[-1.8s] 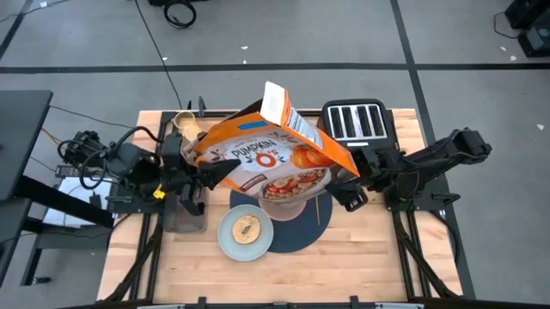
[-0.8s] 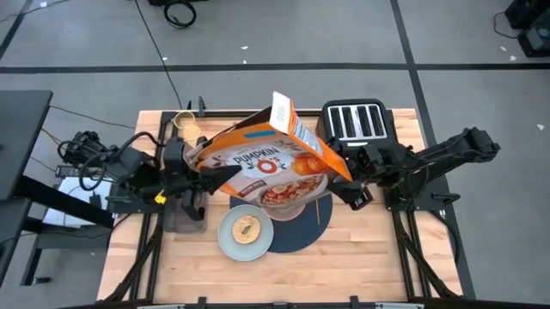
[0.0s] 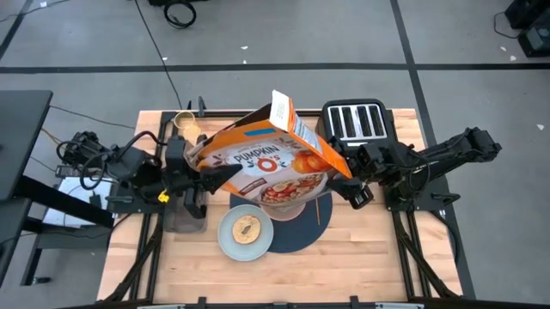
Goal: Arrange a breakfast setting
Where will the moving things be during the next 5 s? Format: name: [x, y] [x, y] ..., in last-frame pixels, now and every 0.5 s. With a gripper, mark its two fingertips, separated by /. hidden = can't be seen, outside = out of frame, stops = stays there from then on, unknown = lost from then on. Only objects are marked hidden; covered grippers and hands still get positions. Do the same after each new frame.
orange cereal box: [272, 156] [284, 159] [302, 163] [323, 168] [336, 172] [340, 176] [343, 180] [337, 181] [331, 181] [329, 182] [326, 183]
robot's left gripper: [245, 159]/[245, 162] [236, 162]/[236, 185] [226, 175]/[227, 195] [228, 175]/[238, 189] [249, 177]/[261, 190] [255, 193]/[268, 205] [250, 208]/[263, 219] [258, 211]/[270, 222] [254, 217]/[265, 228] stops
robot's right gripper: [326, 181]/[314, 160] [334, 178]/[323, 157] [361, 174]/[347, 154] [380, 173]/[366, 155] [388, 175]/[376, 158] [383, 181]/[376, 163] [375, 184]/[370, 167] [366, 185]/[362, 168] [361, 186]/[358, 169] stops

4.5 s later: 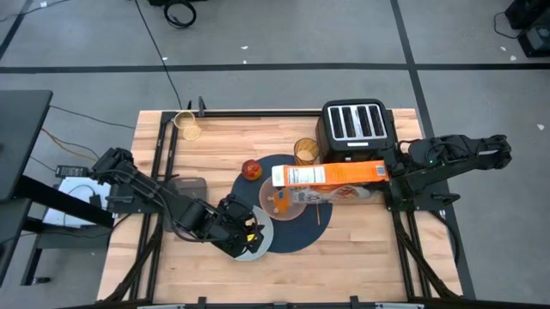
orange cereal box: [329, 182] [326, 183] [322, 183] [322, 181] [327, 178] [333, 178] [340, 176] [337, 179] stops
robot's left gripper: [254, 217]/[264, 226] [253, 216]/[263, 225] [254, 214]/[264, 223] [254, 214]/[264, 223] [254, 214]/[264, 223] [255, 214]/[266, 223] [264, 205]/[274, 214] [266, 202]/[276, 210] stops
robot's right gripper: [362, 187]/[358, 170] [359, 187]/[355, 169] [355, 187]/[352, 169] [354, 187]/[350, 169] [360, 182]/[357, 164] [366, 182]/[362, 165] [372, 180]/[368, 163] [368, 183]/[365, 166] stops

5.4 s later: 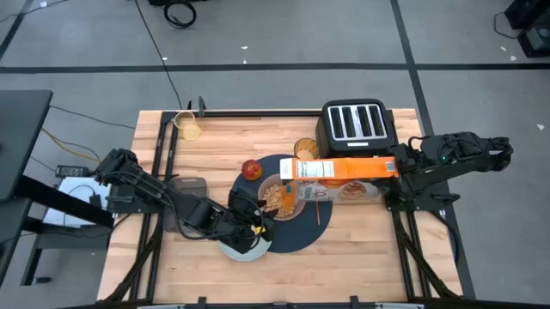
orange cereal box: [338, 179] [334, 183] [340, 179] [340, 177] [340, 177] [340, 179] [339, 176] [337, 178] [343, 173] [349, 168] [351, 166]
robot's left gripper: [268, 202]/[278, 210] [268, 202]/[278, 210] [268, 203]/[278, 211] [270, 204]/[280, 212] [270, 204]/[280, 212] [270, 204]/[281, 212] [271, 204]/[281, 212] [271, 205]/[282, 213] [273, 208]/[282, 217] [277, 200]/[286, 211] [278, 171]/[288, 184]
robot's right gripper: [369, 183]/[365, 166] [366, 186]/[363, 169] [372, 182]/[369, 165] [371, 180]/[368, 164] [372, 180]/[368, 164] [372, 182]/[368, 165] [370, 180]/[367, 164] [369, 181]/[365, 164] [368, 179]/[365, 162] [382, 174]/[377, 158] [394, 172]/[384, 156]

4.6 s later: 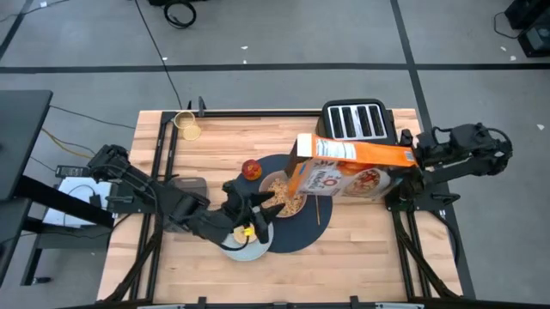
orange cereal box: [350, 167] [351, 166] [352, 164] [352, 162] [347, 162] [343, 169] [331, 178] [308, 178] [271, 166] [225, 135] [201, 126]
robot's left gripper: [276, 194]/[285, 205] [280, 167]/[289, 180] [289, 173]/[297, 192] [306, 173]/[315, 192] [315, 174]/[318, 182] [313, 179]/[313, 179] [304, 182]/[304, 182] [288, 183]/[288, 183] [250, 171]/[250, 171] [217, 128]/[217, 128] [204, 121]/[204, 121]
robot's right gripper: [385, 174]/[379, 158] [394, 171]/[384, 155] [392, 171]/[383, 156] [392, 171]/[383, 156] [385, 171]/[377, 156] [380, 176]/[371, 160] [379, 181]/[369, 161] [385, 176]/[375, 156] [369, 174]/[363, 155] [353, 163]/[352, 146] [344, 162]/[345, 145]

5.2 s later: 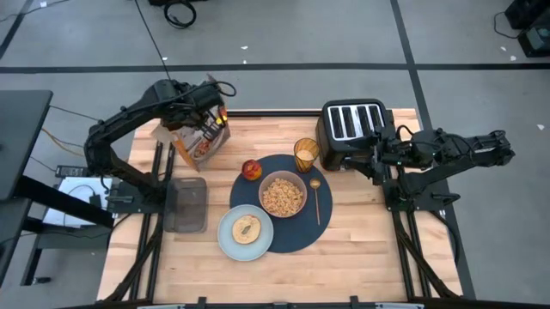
orange cereal box: [197, 128] [212, 112] [234, 113] [245, 114] [248, 116] [251, 118] [243, 112] [244, 113] [238, 106] stops
robot's left gripper: [201, 119]/[201, 119] [216, 106]/[216, 106] [241, 107]/[241, 107] [246, 108]/[248, 110] [252, 117]/[255, 124] [251, 115]/[251, 116] [244, 106]/[244, 106] [244, 107]/[244, 107] [238, 102]/[238, 102] stops

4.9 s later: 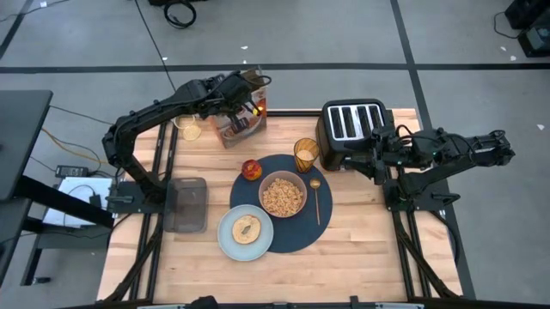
robot's left gripper: [237, 103]/[238, 104] [239, 105]/[242, 110] [238, 109]/[238, 109] [239, 106]/[239, 106] [238, 104]/[241, 112] [239, 97]/[245, 111] [238, 108]/[243, 123] [250, 161]/[247, 181] [281, 186]/[280, 195] [288, 198]/[288, 199] [284, 187]/[284, 189]
robot's right gripper: [342, 160]/[343, 145] [343, 163]/[342, 148] [343, 163]/[342, 148] [344, 166]/[342, 151] [345, 170]/[342, 155] [345, 169]/[342, 153] [342, 164]/[341, 148] [321, 175]/[320, 160] [354, 163]/[354, 161] [370, 157]/[369, 155] [361, 166]/[361, 163]

